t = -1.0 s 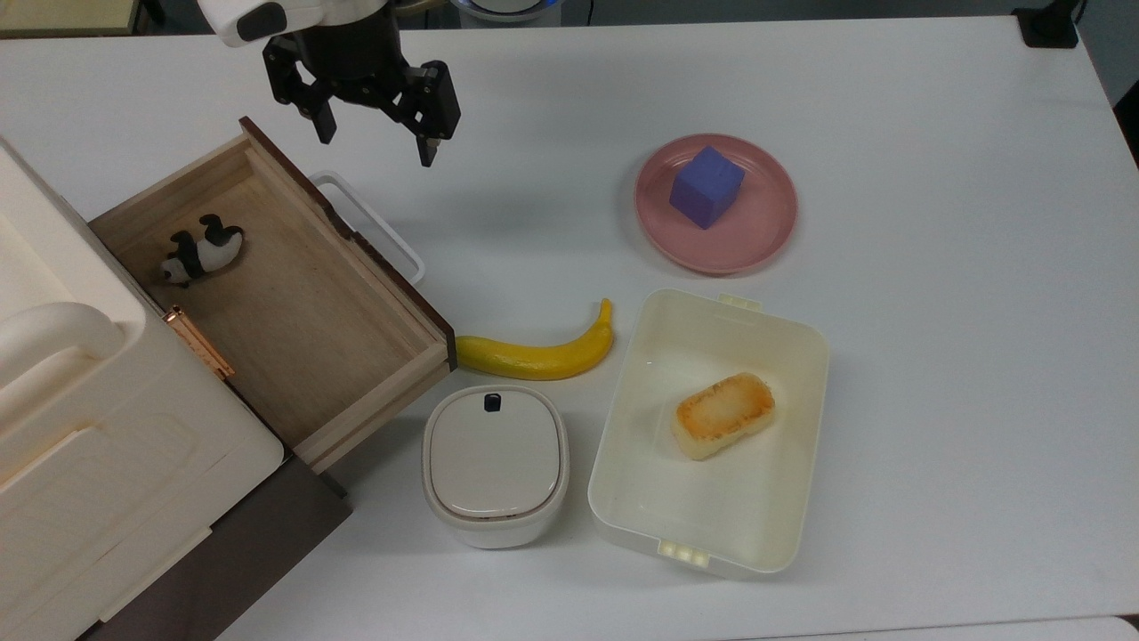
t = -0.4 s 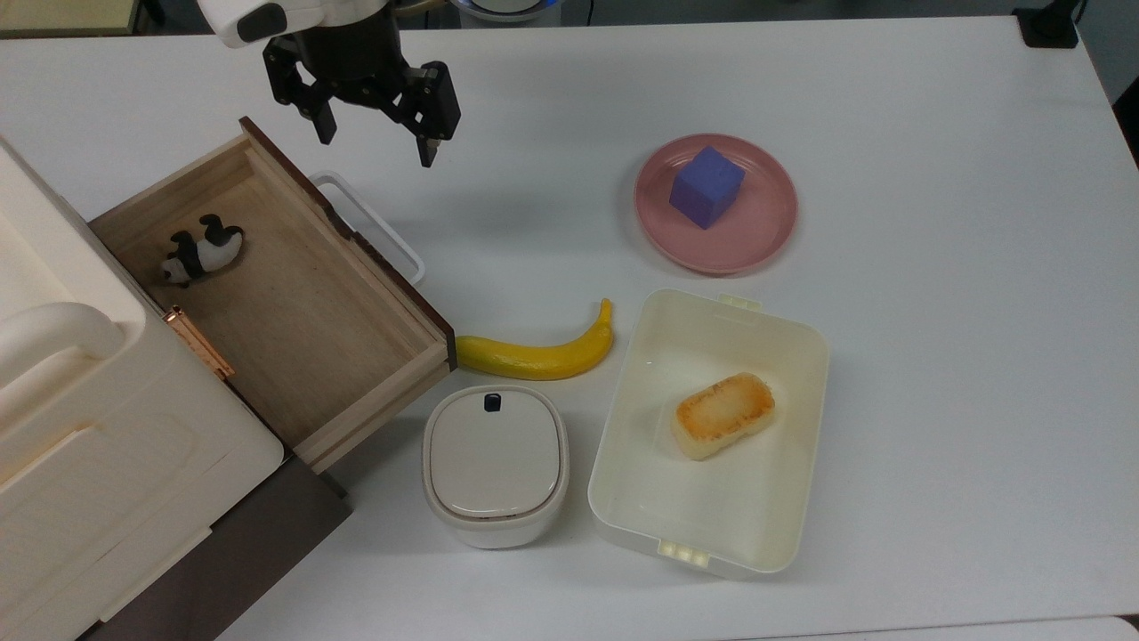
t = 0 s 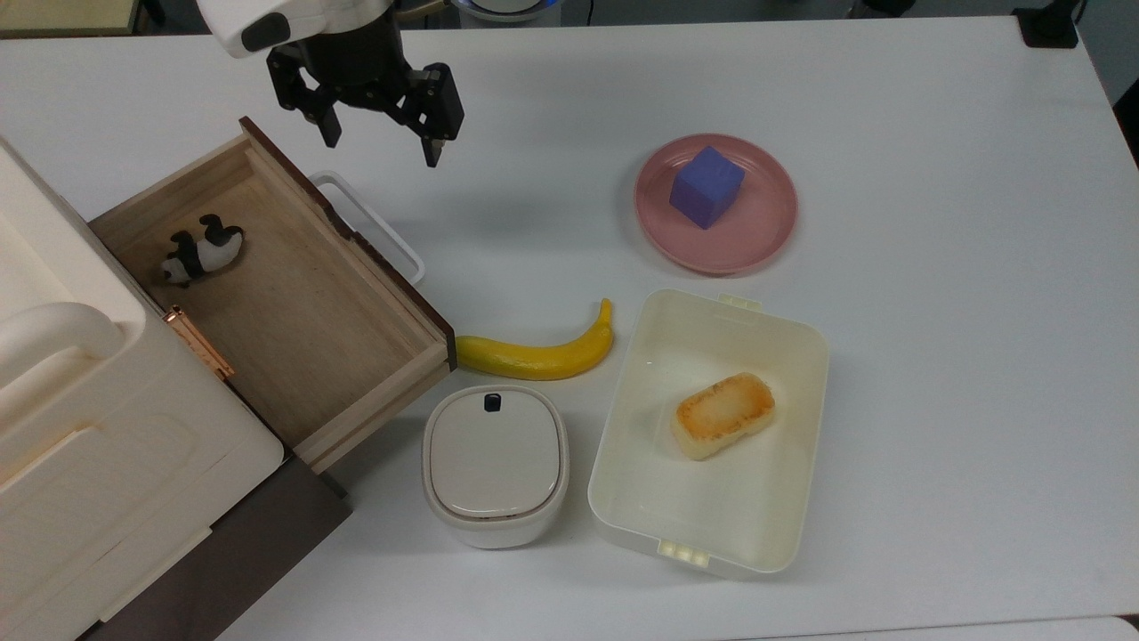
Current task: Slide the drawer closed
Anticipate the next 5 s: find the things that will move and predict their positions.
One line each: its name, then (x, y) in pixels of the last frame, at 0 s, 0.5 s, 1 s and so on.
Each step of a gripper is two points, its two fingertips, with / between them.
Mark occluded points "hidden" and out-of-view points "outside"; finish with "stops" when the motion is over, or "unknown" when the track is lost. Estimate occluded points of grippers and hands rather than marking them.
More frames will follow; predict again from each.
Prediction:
wooden drawer with white handle: (271, 294) (271, 294) (271, 294) (271, 294) (271, 294) (261, 298) (216, 326) (174, 353) (146, 373) (129, 384) (125, 388)
toy panda: (203, 253) (203, 253) (203, 253) (203, 253) (203, 253) (195, 257) (144, 285) hidden hidden hidden hidden
gripper: (339, 141)/(430, 159) (363, 133)/(452, 146) (421, 149)/(455, 166) (459, 202)/(459, 202) (456, 244)/(456, 244) (426, 271)/(427, 272) (365, 293)/(365, 294) (312, 320)/(313, 320) (292, 329)/(293, 329) (269, 329)/(269, 329) (333, 267)/(344, 275)

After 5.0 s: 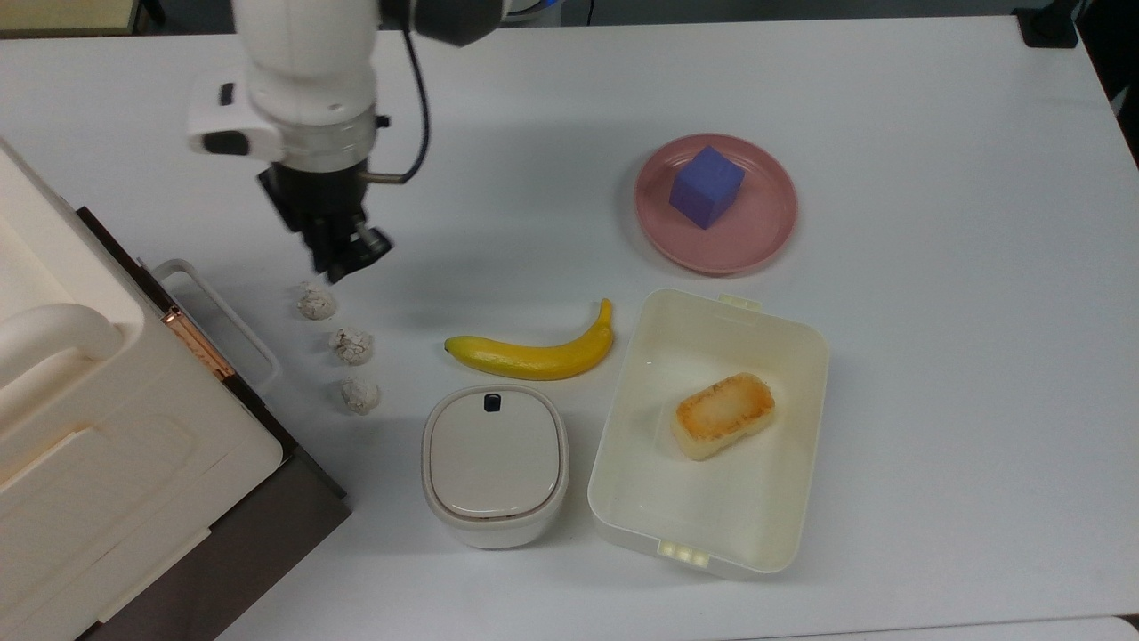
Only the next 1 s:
gripper: (330, 269)/(341, 277) (384, 189)/(456, 209) (363, 183)/(455, 195)

